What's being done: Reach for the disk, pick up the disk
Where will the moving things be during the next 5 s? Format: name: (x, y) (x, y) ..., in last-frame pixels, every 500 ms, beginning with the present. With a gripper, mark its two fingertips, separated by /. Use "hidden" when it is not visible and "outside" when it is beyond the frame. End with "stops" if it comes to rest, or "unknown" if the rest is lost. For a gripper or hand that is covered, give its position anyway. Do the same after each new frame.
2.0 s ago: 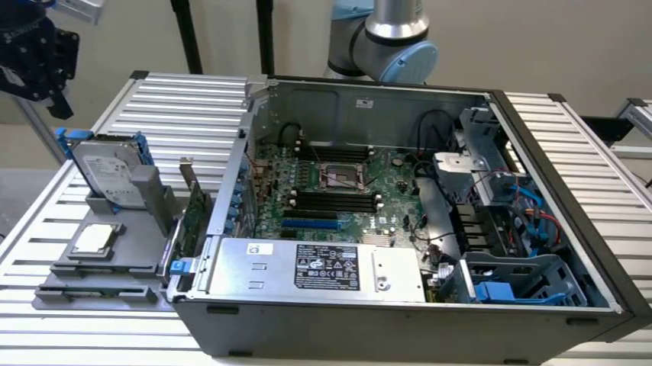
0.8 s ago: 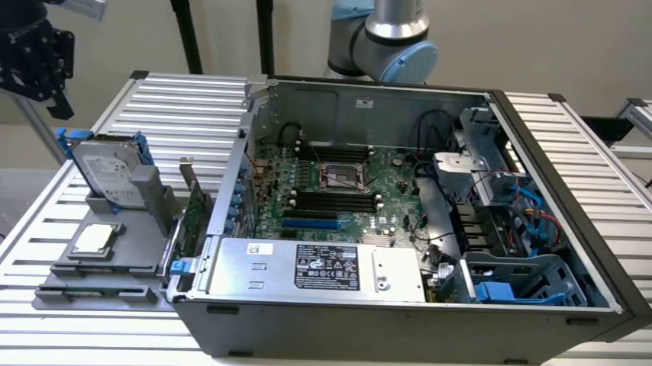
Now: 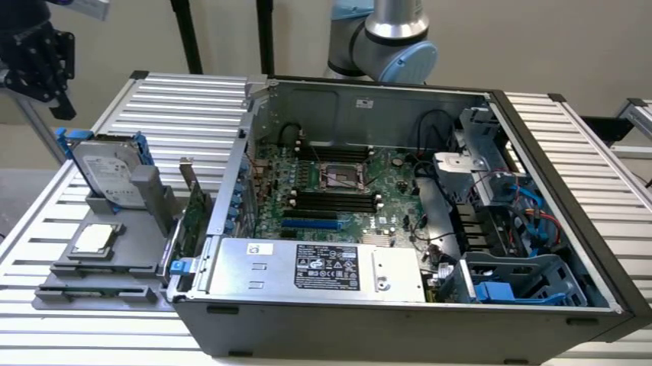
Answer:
black two-finger gripper: (64, 119)/(69, 115) (63, 121)/(72, 113) (62, 125)/(75, 112) (62, 130)/(78, 111) (66, 135)/(80, 117) (69, 140)/(83, 121) (72, 145)/(87, 126) (76, 149)/(89, 130) (78, 154)/(92, 134) (80, 157)/(93, 137) (81, 160)/(93, 140)

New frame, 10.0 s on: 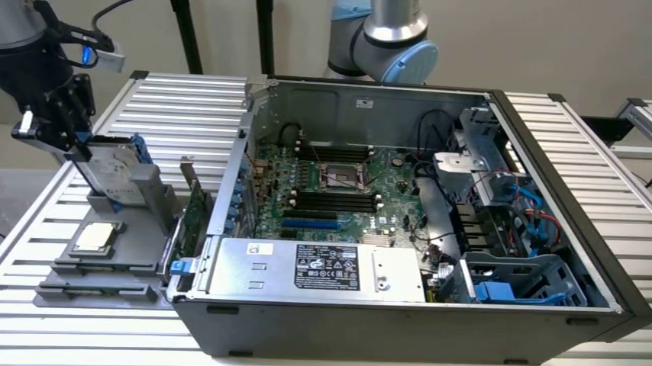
hard disk in blue caddy: (116, 173) (113, 165) (110, 156) (107, 143) (105, 131) (108, 114) (113, 100) (122, 86) (134, 69) (147, 55) (160, 44)
black two-finger gripper: (81, 162)/(87, 149) (77, 151)/(82, 139) (72, 142)/(77, 130) (67, 129)/(72, 116) (64, 115)/(70, 103) (66, 97)/(71, 85) (70, 81)/(75, 70) (78, 65)/(83, 54) (91, 44)/(96, 34) (104, 27)/(110, 17) (118, 13)/(123, 4)

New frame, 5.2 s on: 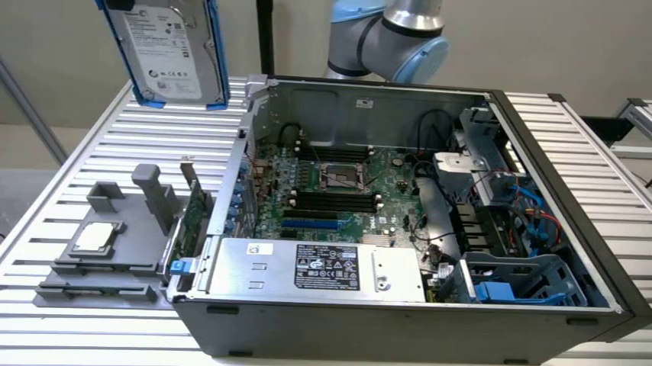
hard disk in blue caddy: (165, 42) (187, 42) (208, 43) (228, 46) (250, 49) (272, 53) (295, 57) (320, 62) (344, 66) (369, 70) (383, 72)
black two-finger gripper: (122, 10)/(127, 2) (145, 10)/(149, 2) (167, 12)/(171, 4) (188, 16)/(192, 7) (212, 20)/(214, 10) (235, 23)/(237, 13) (260, 27)/(262, 17) (287, 32)/(287, 22) (316, 37)/(316, 26) (341, 41)/(341, 31) (357, 44)/(356, 34)

